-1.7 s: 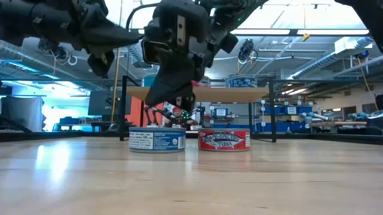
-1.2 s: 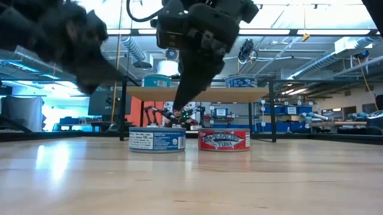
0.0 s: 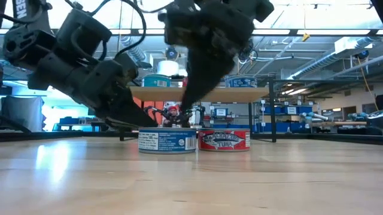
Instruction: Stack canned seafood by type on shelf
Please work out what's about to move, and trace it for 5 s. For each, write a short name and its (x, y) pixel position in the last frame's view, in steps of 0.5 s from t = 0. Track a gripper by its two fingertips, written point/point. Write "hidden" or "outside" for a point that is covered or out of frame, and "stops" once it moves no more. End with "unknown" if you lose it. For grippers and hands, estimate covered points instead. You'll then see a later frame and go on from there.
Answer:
blue tuna can: (167, 140) (167, 134) (167, 127) (163, 123) (156, 122) (154, 122) (152, 122) (150, 122) (147, 122) (143, 122) (136, 122)
robot's left gripper: (156, 127)/(156, 127) (169, 138)/(169, 138) (169, 137)/(169, 137) (168, 139)/(168, 139) (168, 137)/(168, 137) (158, 144)/(158, 144) (127, 118)/(127, 118) (125, 89)/(124, 81) (126, 94)/(124, 73) (129, 95)/(128, 73) (130, 85)/(128, 66)
robot's right gripper: (181, 108)/(181, 108) (196, 137)/(196, 138) (187, 121)/(187, 122) (165, 92)/(165, 93) (158, 90)/(159, 90) (158, 90)/(159, 91) (159, 91)/(159, 92) (159, 93)/(159, 93) (159, 93)/(159, 94) (160, 96)/(160, 96) (160, 89)/(160, 90)

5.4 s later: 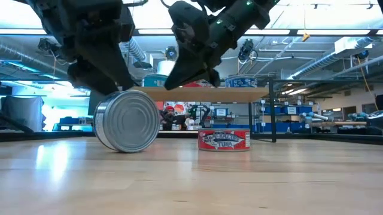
blue tuna can: (127, 121) (126, 121) (141, 120) (156, 138) (159, 143) (159, 143) (159, 143) (159, 142) (156, 133) (151, 118) (149, 121)
robot's left gripper: (124, 102)/(132, 87) (125, 109)/(134, 95) (142, 88)/(146, 83) (154, 77)/(160, 65) (162, 93)/(162, 93) (139, 106)/(139, 105) (153, 112)/(153, 112) (163, 136)/(163, 136) (166, 135)/(166, 135) (165, 135)/(165, 135) (165, 131)/(165, 131)
robot's right gripper: (166, 86)/(166, 87) (189, 74)/(189, 75) (203, 49)/(203, 50) (209, 46)/(209, 46) (218, 50)/(218, 51) (207, 42)/(207, 43) (199, 72)/(200, 73) (191, 148)/(191, 148) (169, 136)/(169, 136) (157, 91)/(158, 92) (155, 87)/(156, 88)

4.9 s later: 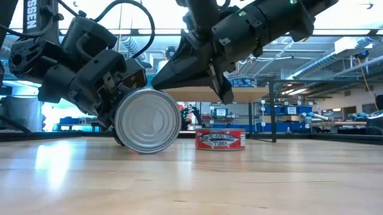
blue tuna can: (148, 121) (149, 121) (149, 121) (150, 121) (148, 121) (147, 121) (148, 121) (149, 108) (151, 92) (177, 55) (234, 21)
robot's left gripper: (165, 131)/(165, 131) (165, 130)/(165, 130) (161, 124)/(161, 124) (160, 124)/(160, 124) (159, 131)/(159, 131) (157, 133)/(157, 133) (157, 132)/(157, 132) (158, 131)/(158, 131) (159, 104)/(159, 104) (141, 81)/(141, 81) (142, 80)/(142, 80)
robot's right gripper: (155, 87)/(156, 88) (154, 84)/(155, 86) (151, 82)/(154, 86) (162, 62)/(169, 75) (164, 68)/(171, 79) (152, 85)/(161, 96) (151, 94)/(158, 102) (156, 100)/(161, 105) (158, 85)/(161, 87) (178, 44)/(179, 40) (235, 17)/(237, 10)

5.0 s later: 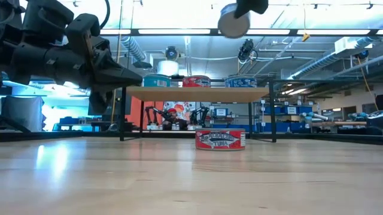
blue tuna can: (234, 21) (237, 37) (240, 53) (242, 67) (238, 69) (233, 72) (243, 73) stops
robot's left gripper: (142, 80)/(142, 80) (143, 74)/(143, 74) (143, 74)/(143, 74) (143, 75)/(143, 75) (143, 75)/(143, 75) (142, 78)/(142, 78) (142, 79)/(142, 78) (142, 77)/(142, 77) (143, 72)/(143, 72) (142, 74)/(142, 74) (148, 81)/(148, 81)
robot's right gripper: (235, 17)/(237, 10) (244, 41)/(245, 33) (244, 55)/(245, 47) (242, 63)/(242, 57) (241, 71)/(242, 65) (241, 75)/(242, 69) (250, 73)/(250, 70) (241, 58)/(242, 57) (232, 42)/(232, 42) (272, 51)/(272, 52) outside

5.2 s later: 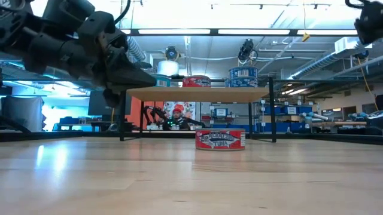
teal yellowfin tuna can: hidden hidden (382, 146) (381, 147) (380, 147) (376, 149) (371, 150) (365, 150) (333, 149) (290, 147) (282, 146)
robot's left gripper: (155, 82)/(155, 82) (171, 64)/(171, 64) (181, 56)/(181, 56) (181, 69)/(181, 69) (181, 69)/(181, 69) (181, 69)/(181, 69) (179, 67)/(179, 67) (187, 86)/(187, 86) (229, 99)/(229, 99) (231, 105)/(231, 105) (228, 107)/(228, 107)
robot's right gripper: outside outside outside outside outside outside outside outside outside (353, 138)/(353, 139) (352, 150)/(352, 150)

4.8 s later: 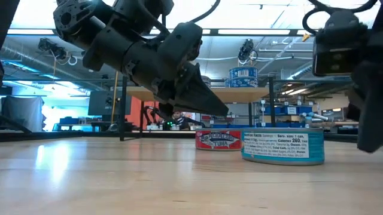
teal yellowfin tuna can: (282, 146) (282, 146) (282, 146) (280, 146) (267, 143) (259, 146) (258, 147) (258, 147) (259, 147) (256, 135) (254, 123)
robot's left gripper: (226, 112)/(226, 111) (229, 110)/(229, 110) (242, 137)/(242, 137) (246, 136)/(246, 136) (247, 145)/(247, 145) stops
robot's right gripper: (361, 149)/(361, 150) (331, 141)/(331, 142) (327, 136)/(327, 137) (327, 136)/(326, 136) (297, 127)/(297, 128) (323, 122)/(322, 122) (307, 124)/(306, 124) (305, 123)/(304, 123) (294, 130)/(293, 131) (284, 147)/(283, 147) (264, 103)/(263, 104)

